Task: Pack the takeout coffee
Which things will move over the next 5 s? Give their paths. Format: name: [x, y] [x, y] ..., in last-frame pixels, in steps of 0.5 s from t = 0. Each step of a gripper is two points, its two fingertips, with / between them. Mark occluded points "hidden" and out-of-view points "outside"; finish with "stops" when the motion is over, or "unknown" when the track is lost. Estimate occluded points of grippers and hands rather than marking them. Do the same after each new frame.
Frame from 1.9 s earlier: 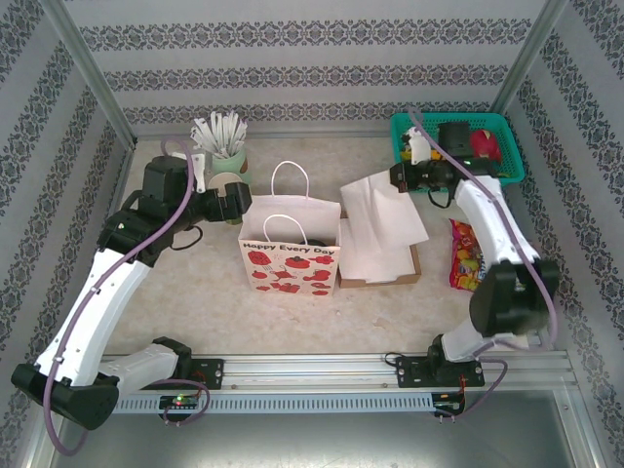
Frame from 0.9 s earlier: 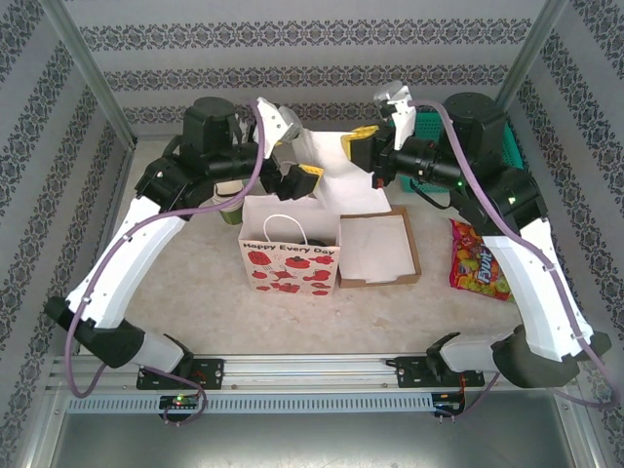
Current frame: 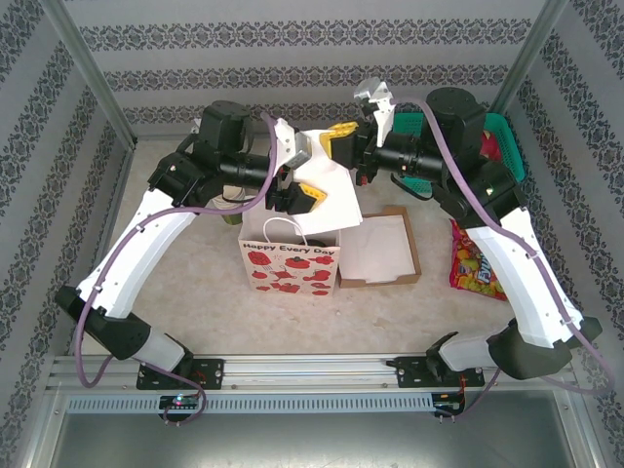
white paper napkin: [322, 181] [315, 182] [298, 182] [293, 180] [293, 181] [284, 189] [269, 200] [262, 208] [262, 214] [261, 219] [262, 222]
robot's left gripper: [323, 170]/[326, 197] [320, 178]/[320, 180] [291, 168]/[291, 170] [293, 176]/[293, 178] [289, 180]/[290, 197] [265, 188]/[272, 208] [199, 179]/[235, 195] [167, 198]/[205, 184] [173, 208]/[209, 193] [182, 218]/[217, 200] [191, 227]/[224, 208]
robot's right gripper: [322, 139]/[322, 138] [318, 151]/[324, 143] [321, 179]/[345, 149] [296, 180]/[301, 163] [294, 166]/[294, 165] [277, 164]/[277, 164] [264, 178]/[264, 178] [258, 187]/[258, 187] [262, 199]/[262, 199] [263, 210]/[263, 210] [263, 216]/[263, 216]

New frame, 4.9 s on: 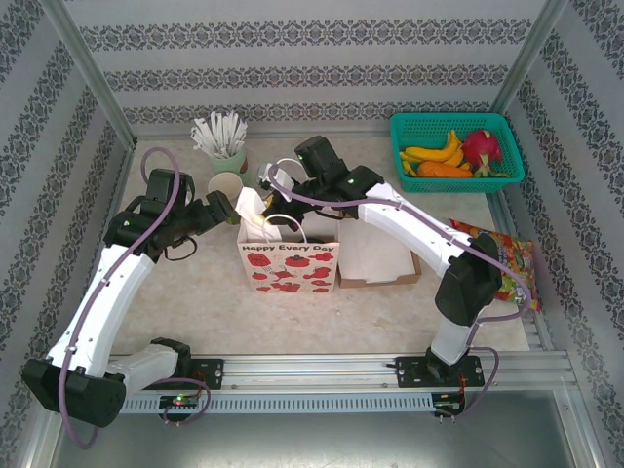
white paper napkin: [261, 221] [265, 223] [265, 224] [262, 224] [260, 225] [260, 227] [263, 234] [268, 245] stops
robot's left gripper: [192, 227]/[225, 208] [206, 211]/[238, 205] [236, 198]/[251, 204] [253, 193]/[254, 194] [255, 198]/[256, 198] [233, 189]/[256, 197] [189, 191]/[227, 186] [171, 212]/[209, 199] [189, 244]/[223, 228] [208, 248]/[239, 230] [202, 246]/[234, 230]
robot's right gripper: [261, 216]/[261, 215] [270, 219]/[270, 218] [267, 220]/[267, 219] [267, 218]/[267, 218] [267, 221]/[267, 221] [267, 227]/[268, 225] [269, 238]/[274, 220] [276, 222]/[289, 192] [326, 189]/[364, 172] [410, 202]/[449, 212] [416, 207]/[455, 219]

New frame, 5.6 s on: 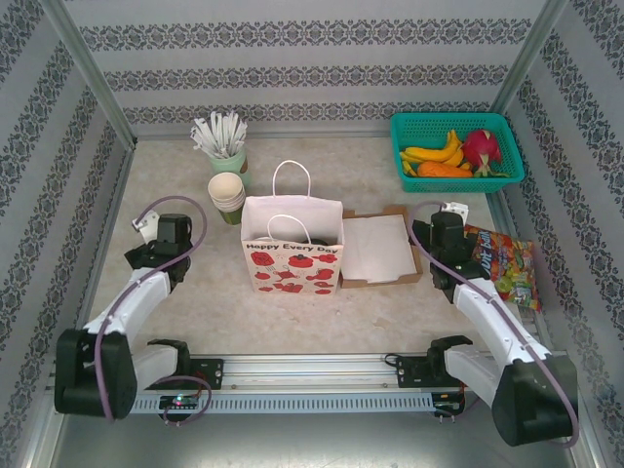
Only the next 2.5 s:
robot's left gripper: [137, 252]/[170, 235] [170, 231]/[202, 224] [182, 221]/[214, 219] [188, 220]/[220, 221] stops
robot's right gripper: [423, 225]/[460, 234] [418, 228]/[453, 235] [407, 225]/[440, 226] [399, 214]/[432, 212] [402, 215]/[435, 215] [400, 212]/[433, 210]

